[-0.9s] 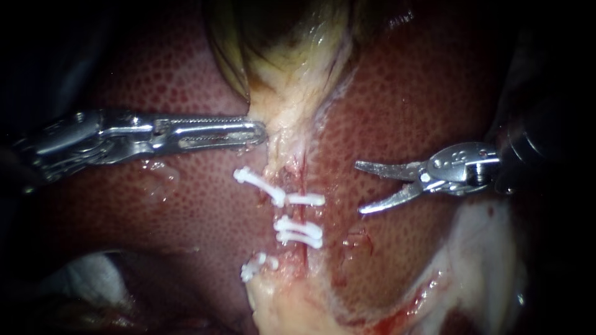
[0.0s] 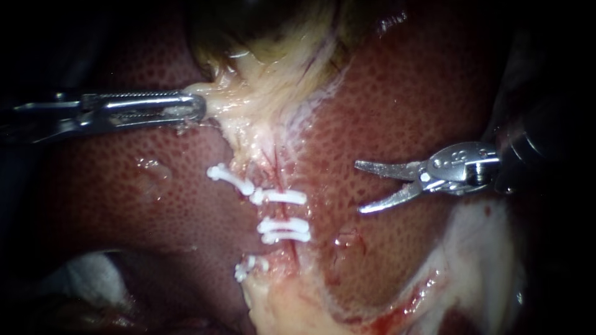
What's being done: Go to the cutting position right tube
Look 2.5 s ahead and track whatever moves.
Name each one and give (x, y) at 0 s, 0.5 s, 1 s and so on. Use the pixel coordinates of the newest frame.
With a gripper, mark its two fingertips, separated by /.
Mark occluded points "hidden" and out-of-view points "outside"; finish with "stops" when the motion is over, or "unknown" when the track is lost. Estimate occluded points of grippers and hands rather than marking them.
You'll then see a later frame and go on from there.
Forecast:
right gripper: (355, 165)/(359, 210) (325, 178)/(324, 220) (292, 192)/(285, 231) (275, 201)/(266, 239) (256, 206)/(248, 242) (246, 206)/(238, 240)

